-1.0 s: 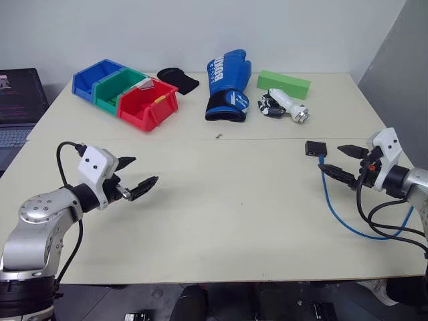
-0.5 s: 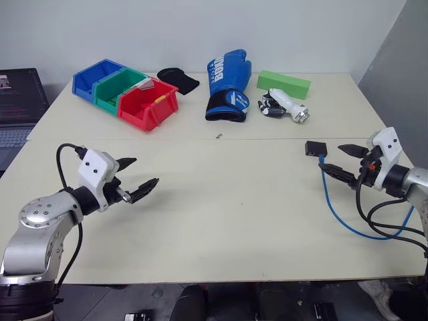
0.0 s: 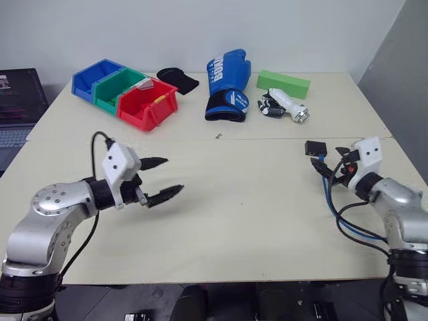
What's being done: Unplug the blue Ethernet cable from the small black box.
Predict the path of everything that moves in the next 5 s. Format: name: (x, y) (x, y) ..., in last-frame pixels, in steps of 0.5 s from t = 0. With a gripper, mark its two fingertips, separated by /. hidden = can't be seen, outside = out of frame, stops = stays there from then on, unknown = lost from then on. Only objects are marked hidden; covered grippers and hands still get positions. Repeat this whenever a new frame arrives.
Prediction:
small black box: (316, 148) (316, 148) (315, 148) (314, 148) (254, 166) (218, 187) (209, 196) (204, 196) (202, 198) (203, 201) (202, 202)
blue Ethernet cable: (353, 229) (353, 229) (353, 228) (353, 228) (337, 215) (314, 205) (306, 203) (302, 203) (301, 206) (301, 209) (301, 210)
left gripper: (168, 160)/(184, 186) (195, 164)/(205, 195) (198, 168)/(207, 198) (198, 171)/(207, 201) (187, 176)/(196, 198) (197, 183)/(203, 202) (205, 182)/(209, 199) (204, 187)/(207, 198) (202, 191)/(204, 200) (202, 194)/(204, 203) (202, 195)/(203, 204)
right gripper: (335, 148)/(310, 159) (332, 162)/(312, 166) (329, 160)/(316, 163) (327, 159)/(322, 161) (271, 164)/(270, 168) (238, 173)/(239, 179) (228, 178)/(230, 185) (227, 178)/(229, 187) (228, 176)/(229, 192) (224, 179)/(222, 197) (219, 186)/(217, 201)

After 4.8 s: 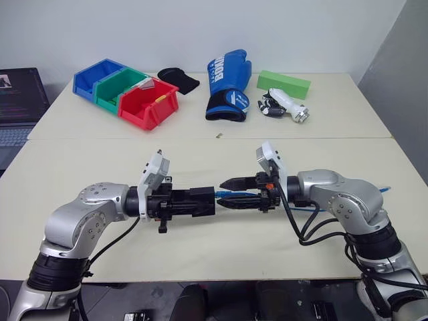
small black box: (202, 201) (201, 202) (200, 202) (199, 203) (199, 203) (200, 203) (200, 203) (202, 208) (188, 202) (184, 184) (162, 161)
blue Ethernet cable: (301, 209) (300, 211) (299, 212) (299, 213) (299, 213) (299, 213) (299, 211) (300, 211) (309, 214) (322, 216) (328, 216)
left gripper: (202, 195)/(203, 204) (201, 195)/(202, 205) (200, 196)/(201, 206) (199, 196)/(201, 206) (199, 196)/(201, 206) (200, 196)/(201, 206) (200, 196)/(202, 206) (202, 201)/(202, 212) (189, 196)/(190, 206) (184, 178)/(187, 187) (160, 155)/(167, 162)
right gripper: (219, 186)/(217, 201) (219, 187)/(217, 201) (219, 188)/(217, 201) (218, 189)/(215, 200) (215, 189)/(211, 200) (214, 190)/(211, 202) (216, 192)/(213, 201) (219, 199)/(215, 206) (243, 178)/(241, 182) (267, 162)/(258, 170) (247, 162)/(239, 182)

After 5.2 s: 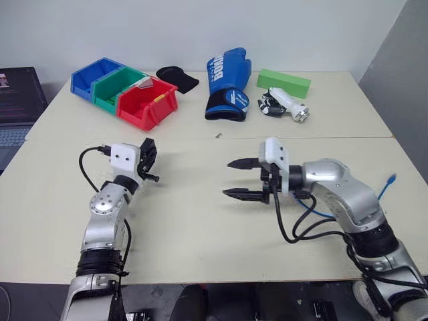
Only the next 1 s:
small black box: (148, 151) (141, 164) (141, 164)
left gripper: (145, 144)/(154, 151) (135, 160)/(152, 166) (126, 179)/(148, 186)
right gripper: (227, 165)/(223, 192) (217, 167)/(214, 193) (242, 169)/(235, 191)

